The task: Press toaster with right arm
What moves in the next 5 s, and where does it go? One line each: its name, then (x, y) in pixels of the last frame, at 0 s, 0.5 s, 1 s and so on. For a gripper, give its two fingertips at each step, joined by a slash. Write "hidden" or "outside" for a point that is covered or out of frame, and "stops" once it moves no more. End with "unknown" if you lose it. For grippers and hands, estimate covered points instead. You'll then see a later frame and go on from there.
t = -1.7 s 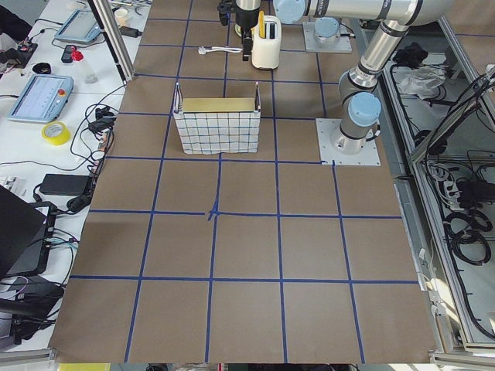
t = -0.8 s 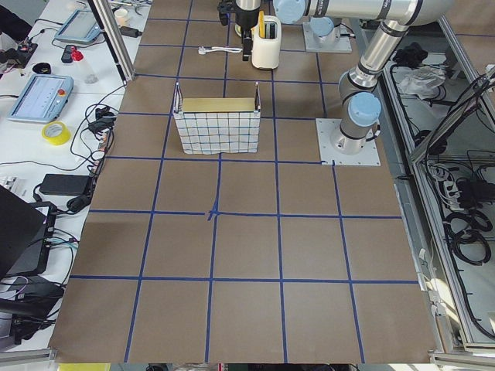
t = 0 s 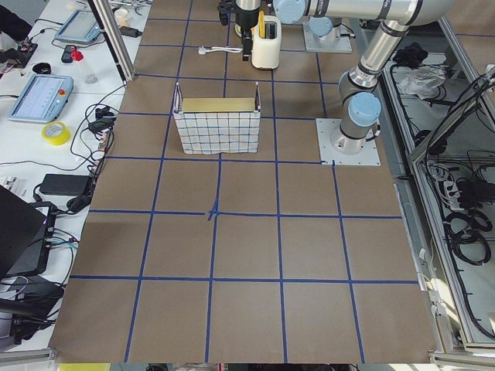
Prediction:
right gripper: (268, 9)/(270, 9) (267, 14)/(270, 14) (267, 18)/(269, 18) (267, 21)/(269, 21) (266, 25)/(269, 25) (266, 28)/(268, 28) outside outside outside outside outside

